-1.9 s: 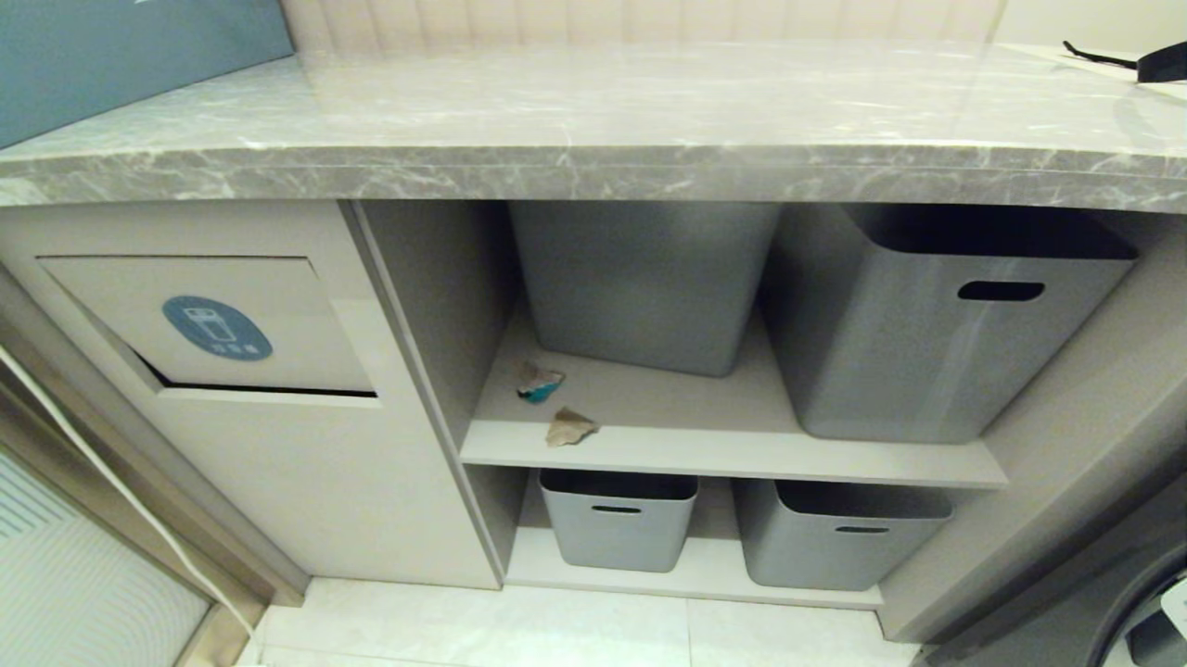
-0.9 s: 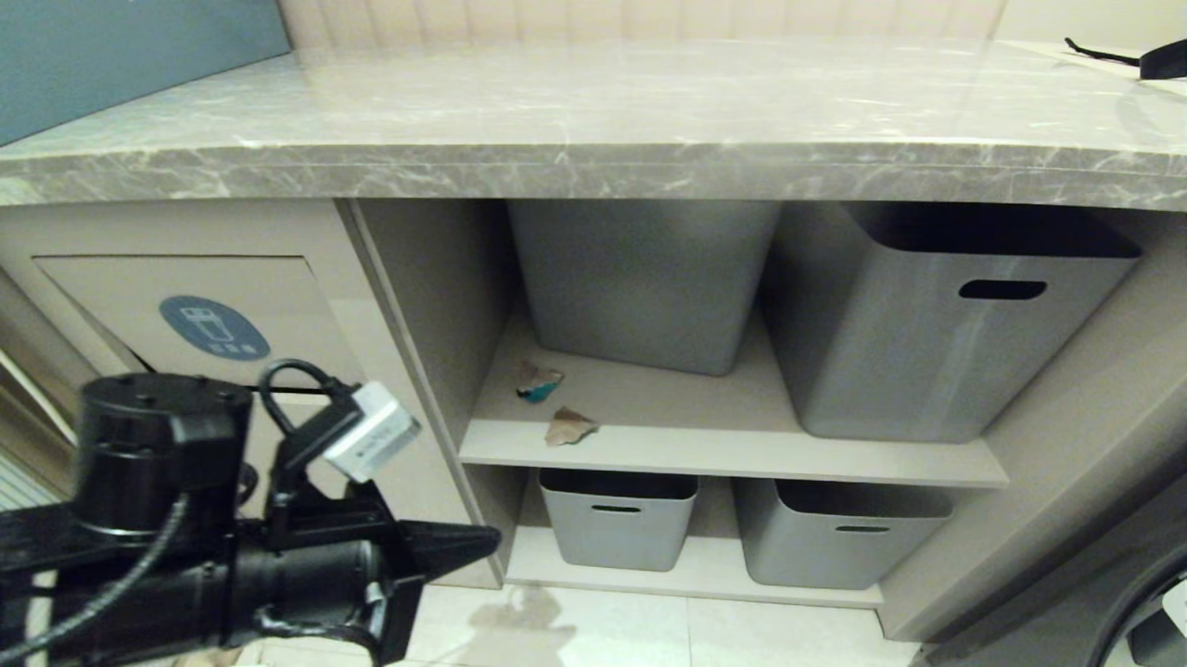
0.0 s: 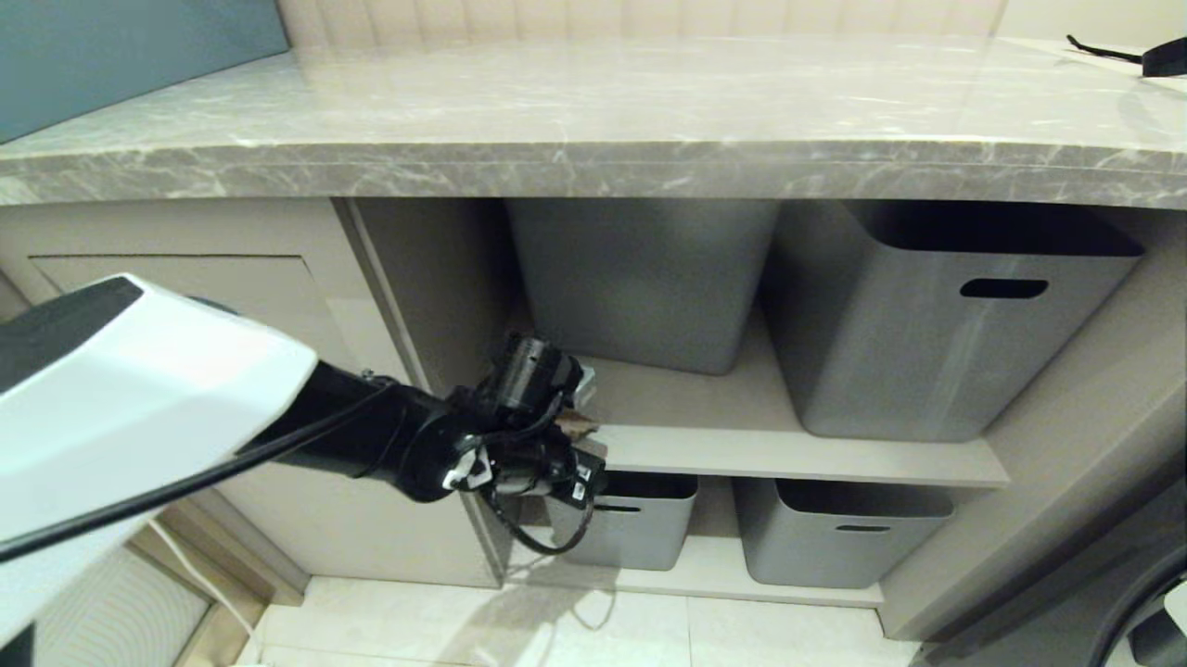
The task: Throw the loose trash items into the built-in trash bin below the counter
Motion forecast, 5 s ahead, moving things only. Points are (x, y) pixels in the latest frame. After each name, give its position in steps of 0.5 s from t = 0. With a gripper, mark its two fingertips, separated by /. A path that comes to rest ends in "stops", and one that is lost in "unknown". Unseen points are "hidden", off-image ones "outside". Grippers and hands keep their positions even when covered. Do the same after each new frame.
beige and teal paper scrap: (571, 428) hidden hidden hidden hidden hidden hidden hidden hidden (208, 530) (76, 468)
robot's left gripper: (559, 451)/(608, 473) (549, 431)/(610, 458) (543, 405)/(608, 428) (550, 404)/(614, 424) (560, 414)/(602, 428) (573, 428)/(575, 429) (572, 428)/(574, 428) (542, 457)/(544, 457) (449, 529)/(452, 531) (184, 526)/(188, 526) (77, 448)/(80, 448)

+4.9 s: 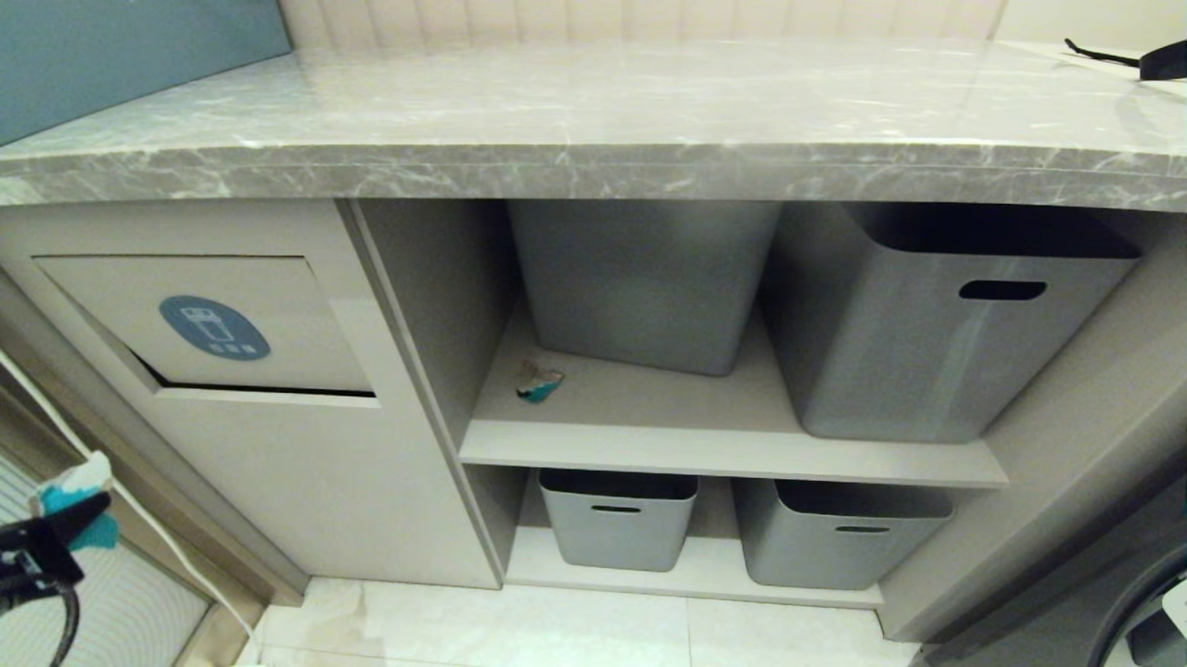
beige and teal paper scrap: (76, 502) (75, 376) (141, 358) (187, 358) (225, 359) hidden hidden hidden hidden hidden hidden
robot's left gripper: (95, 493)/(99, 493) (74, 347)/(78, 347) (155, 353)/(158, 353) (195, 355)/(197, 355) (227, 341)/(234, 339) (216, 336)/(269, 326) (212, 353)/(284, 339) (164, 375)/(239, 360) (273, 446)/(275, 447) (466, 437)/(468, 439) (604, 454)/(606, 455)

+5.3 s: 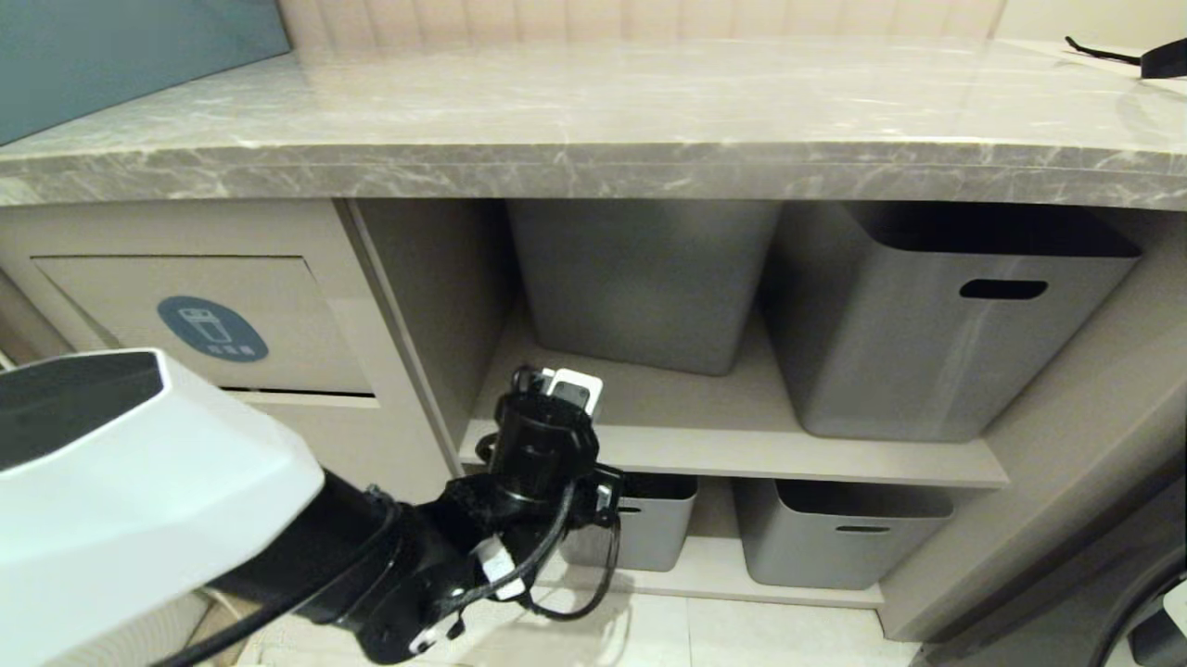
robot's left gripper: (589, 444)/(591, 444) (565, 428)/(568, 428) (548, 404)/(594, 413) (514, 396)/(578, 403) (506, 370)/(573, 371) (504, 354)/(571, 351) (509, 347)/(574, 344) (514, 356)/(578, 354) (531, 362)/(550, 362) (538, 364)/(539, 364) (544, 388)/(545, 388)

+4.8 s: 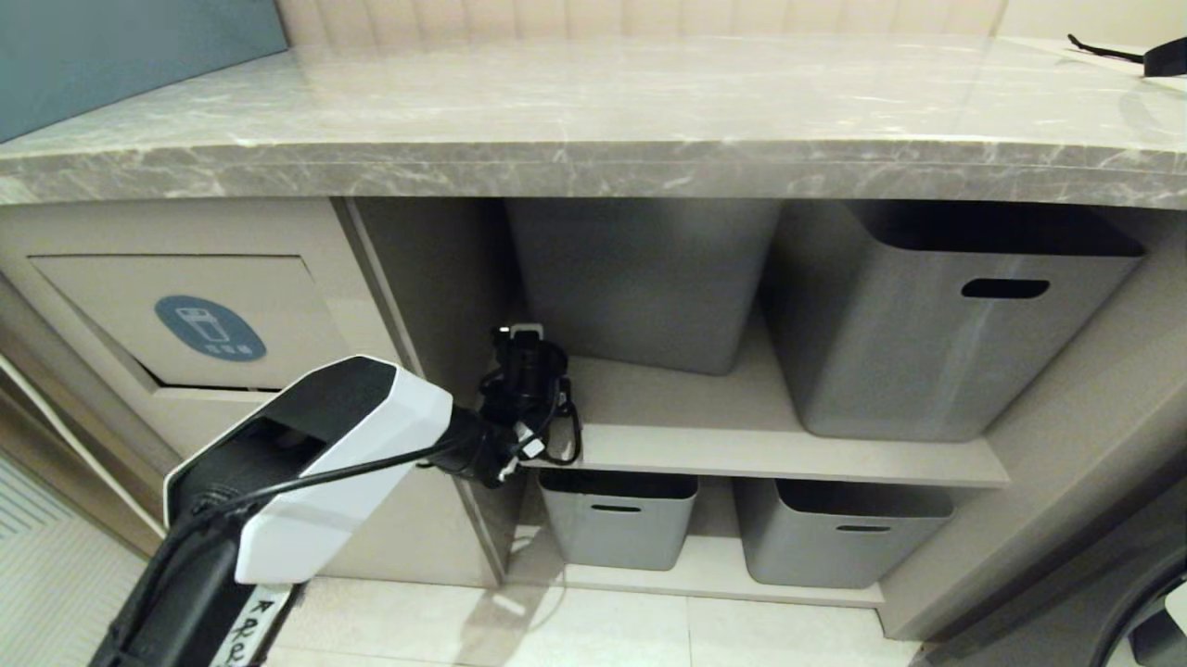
crumpled teal and brown wrapper: hidden hidden hidden (261, 530) (163, 433) (169, 374) (185, 386) (186, 374) (189, 361) (203, 357) (230, 347)
trash bin flap with blue label: (210, 324) (210, 324) (210, 324) (210, 324) (210, 324) (210, 324) (210, 324) (213, 321) (218, 316) (222, 309) (225, 301)
robot's left gripper: (540, 374)/(542, 374) (537, 404)/(539, 405) (444, 464)/(447, 464) (224, 535)/(227, 535) (122, 390)/(125, 390) (154, 363)/(157, 363) (166, 369)/(169, 369) (158, 370)/(160, 370) (169, 352)/(171, 351) (187, 347)/(189, 346) (210, 334)/(213, 334)

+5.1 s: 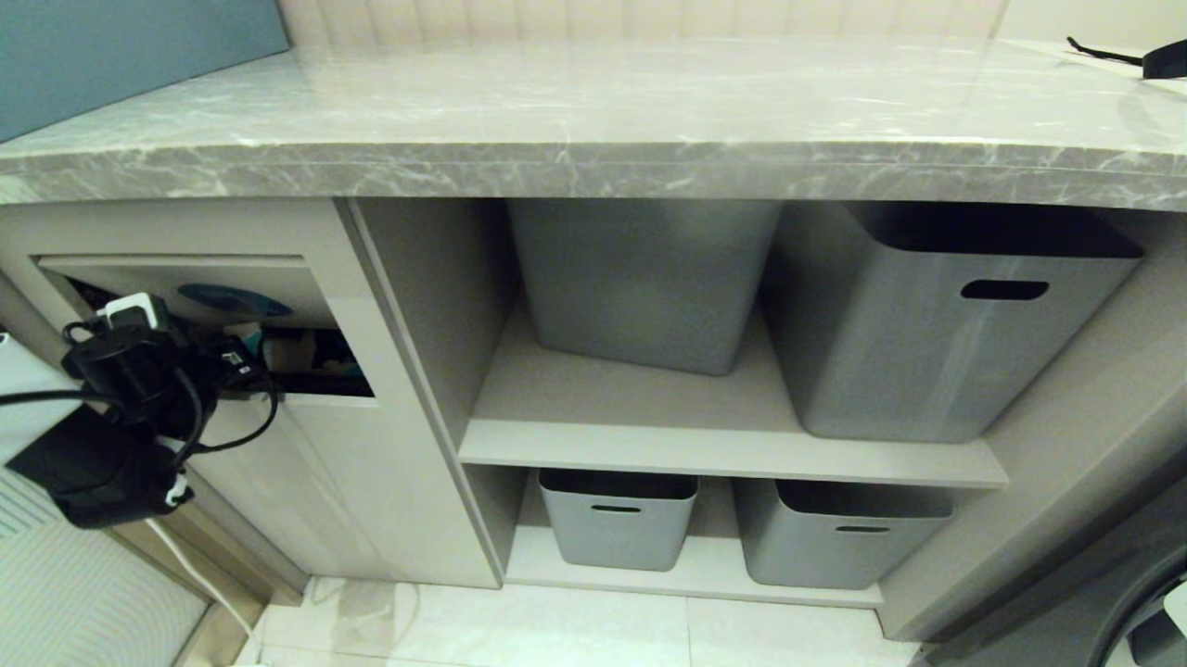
crumpled teal and brown wrapper: (237, 345) hidden hidden hidden hidden hidden hidden (306, 367) hidden hidden hidden
trash bin flap with blue label: (226, 298) (226, 300) (228, 293) (226, 296) (228, 283) (226, 270) (226, 269) (226, 267) (226, 271) (227, 287) (215, 308)
robot's left gripper: (219, 329)/(221, 329) (225, 334)/(262, 324) (214, 326)/(277, 309) (257, 342)/(323, 320) (291, 331)/(354, 305) (297, 316)/(360, 291) (279, 306)/(348, 285) (267, 291)/(339, 273) (256, 309)/(330, 291) (239, 316)/(319, 296) (217, 324)/(304, 306)

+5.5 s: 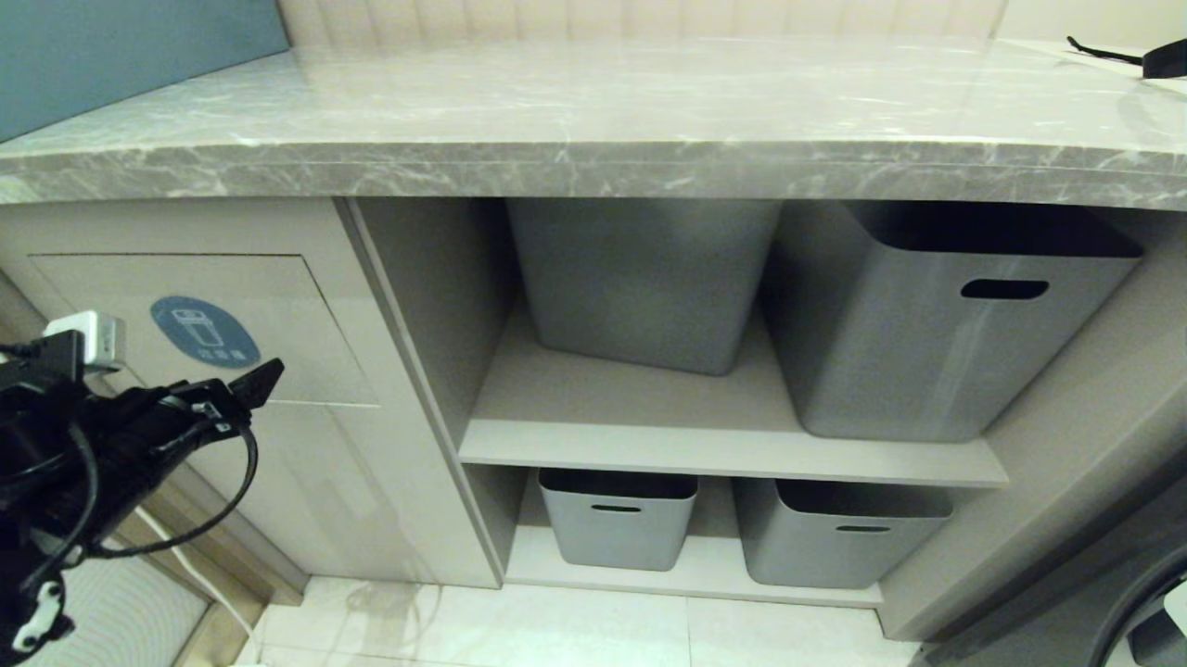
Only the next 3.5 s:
trash bin flap with blue label: (204, 328) (204, 328) (209, 325) (210, 324) (210, 324) (210, 324) (233, 327) (296, 326)
robot's left gripper: (181, 376)/(274, 356) (170, 359)/(206, 354) (165, 433)/(168, 434) (88, 662)/(92, 663) outside stops

